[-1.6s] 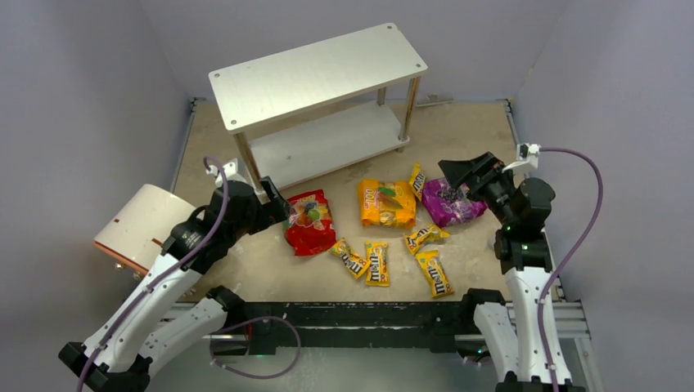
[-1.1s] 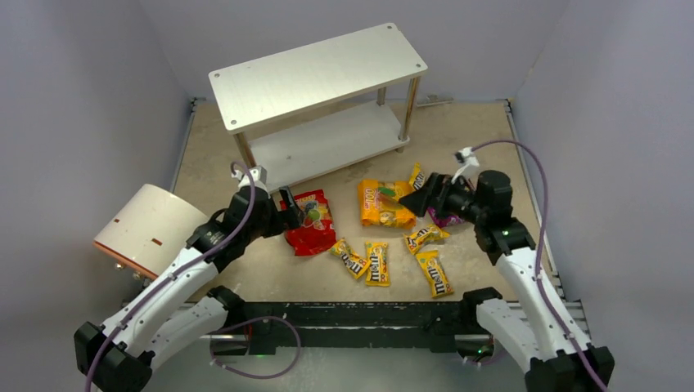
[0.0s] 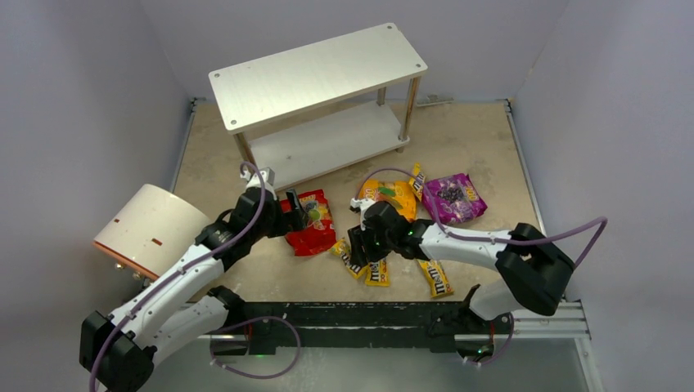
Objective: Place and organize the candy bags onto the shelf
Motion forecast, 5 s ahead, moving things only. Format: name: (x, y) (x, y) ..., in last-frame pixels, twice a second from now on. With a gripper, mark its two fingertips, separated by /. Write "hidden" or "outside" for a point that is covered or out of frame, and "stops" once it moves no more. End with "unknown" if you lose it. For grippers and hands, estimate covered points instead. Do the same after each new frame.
yellow M&M's bag: (350, 259) (352, 258) (352, 256) (347, 251) (343, 247) (355, 213) (369, 163) (370, 143) (373, 138) (378, 131) (384, 130)
robot's left gripper: (279, 222)/(308, 216) (279, 223)/(308, 218) (299, 230)/(324, 229) (331, 231)/(341, 234) (336, 231)/(338, 232) (298, 207)/(320, 208) (281, 212)/(306, 210) stops
robot's right gripper: (351, 261)/(364, 254) (355, 268)/(364, 264) (359, 263)/(360, 263) (351, 259)/(352, 258) (355, 257)/(355, 257) (359, 229)/(360, 229) (381, 157)/(381, 157) (382, 150)/(382, 150) (385, 142)/(385, 142) (388, 136)/(391, 134) (387, 140)/(399, 130)

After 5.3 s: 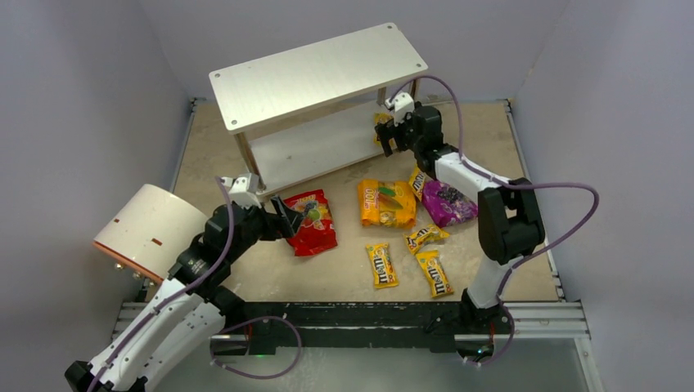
yellow M&M's bag: (382, 265) (382, 265) (382, 265) (382, 265) (382, 265) (382, 265) (382, 265) (381, 265) (372, 255) (348, 229) (340, 227)
robot's left gripper: (278, 214)/(303, 214) (281, 216)/(306, 216) (283, 216)/(307, 217) (284, 216)/(307, 218) (283, 216)/(307, 218) (289, 218)/(313, 219) (296, 215)/(318, 218) (297, 216)/(319, 219) (305, 221)/(325, 225) (329, 220)/(342, 223) (336, 216)/(341, 217)
robot's right gripper: (382, 139)/(406, 124) (369, 147)/(398, 146) (373, 143)/(401, 147) (376, 140)/(404, 145) (382, 140)/(410, 144) (380, 179)/(409, 177) (377, 263)/(393, 258) (381, 271)/(390, 268) (377, 262)/(378, 261) (346, 232)/(347, 231) (342, 229)/(343, 228)

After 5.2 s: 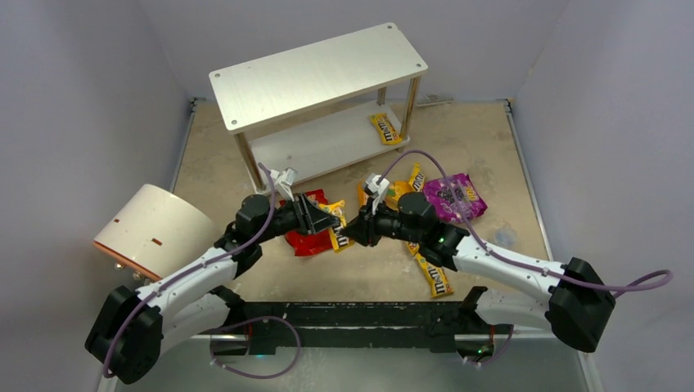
yellow M&M's bag: (337, 226) (332, 203) (329, 191) (329, 197) (333, 201) (356, 172) (363, 149) (363, 139) (367, 137) stops
robot's left gripper: (336, 218)/(339, 218) (329, 200)/(332, 199) (321, 186)/(324, 183) (323, 192)/(326, 189) (323, 198)/(327, 194) (284, 211)/(308, 195) (267, 223)/(292, 210) stops
robot's right gripper: (341, 230)/(344, 226) (343, 230)/(362, 206) (339, 230)/(353, 200) (334, 215)/(344, 195) (337, 208)/(340, 203) (366, 184)/(368, 179) (369, 144)/(370, 139) (369, 141)/(370, 137) (376, 139)/(377, 134) (376, 147)/(379, 128) (382, 154)/(386, 125)

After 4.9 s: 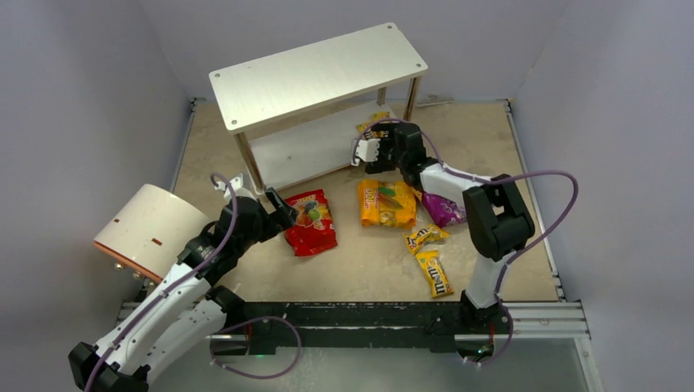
yellow M&M's bag: (418, 182) (418, 182) (418, 182) (418, 182) (418, 182) (418, 182) (418, 182) (418, 182) hidden (375, 181) (330, 216)
robot's left gripper: (270, 224)/(296, 211) (269, 222)/(295, 210) (273, 222)/(299, 210) (277, 223)/(302, 212) (274, 223)/(300, 213) (271, 225)/(296, 214) (271, 225)/(296, 214) (279, 224)/(304, 215) (281, 224)/(306, 215) (296, 217)/(320, 210) (310, 210)/(330, 199)
robot's right gripper: (379, 153)/(383, 125) (386, 160)/(397, 130) (392, 168)/(421, 154) (384, 160)/(412, 154) (379, 148)/(407, 143) (379, 144)/(407, 138) (390, 153)/(420, 148) (403, 186)/(424, 182) (414, 184)/(416, 183) (365, 204)/(365, 204) (341, 219)/(341, 219)

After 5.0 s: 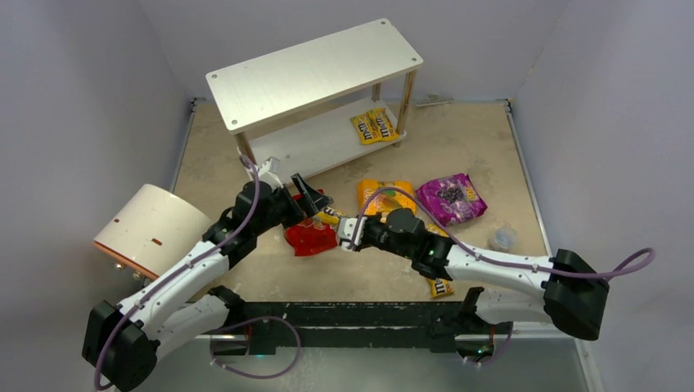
yellow M&M's bag: (330, 217) (326, 217) (321, 221) (323, 212) (326, 209) (320, 210) (318, 212) (322, 211) (333, 200) (344, 162) (344, 141)
robot's left gripper: (310, 210)/(330, 199) (309, 213)/(329, 200) (317, 208)/(321, 205) (324, 195)/(328, 195) (333, 192)/(336, 194) (319, 192)/(323, 191) (320, 196)/(323, 194) (319, 199)/(322, 196) (277, 208)/(298, 191) (225, 224)/(247, 202) (218, 230)/(241, 207)
robot's right gripper: (341, 218)/(341, 218) (335, 217)/(335, 217) (325, 228)/(326, 225) (337, 270)/(341, 233) (342, 268)/(348, 230) (328, 235)/(336, 204) (322, 228)/(326, 208) (322, 217)/(322, 214) (347, 203)/(348, 200) (348, 163)/(349, 161) (347, 143)/(348, 140)

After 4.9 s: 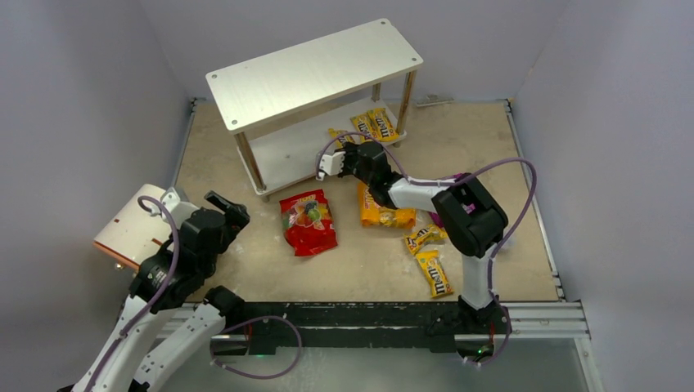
large orange candy bag: (387, 204) (387, 204) (387, 204) (387, 204) (387, 204) (385, 204) (380, 201) (377, 191) (369, 183) (360, 181) (355, 179)
robot's left gripper: (219, 229)/(242, 206) (217, 232)/(240, 209) (218, 232)/(241, 209) (234, 225)/(260, 206) (277, 212)/(304, 205) (290, 211)/(316, 207) (296, 213)/(321, 211) (312, 218)/(334, 215) (328, 205)/(341, 193) (341, 196)/(347, 184) (342, 187)/(343, 186)
robot's right gripper: (347, 145)/(347, 143) (352, 144)/(353, 139) (351, 155)/(355, 128) (368, 171)/(388, 143) (387, 190)/(414, 190) (400, 210)/(415, 214) (396, 204)/(397, 204) (388, 192)/(388, 192) (381, 173)/(381, 173) (368, 178)/(368, 178) (369, 181)/(369, 181)

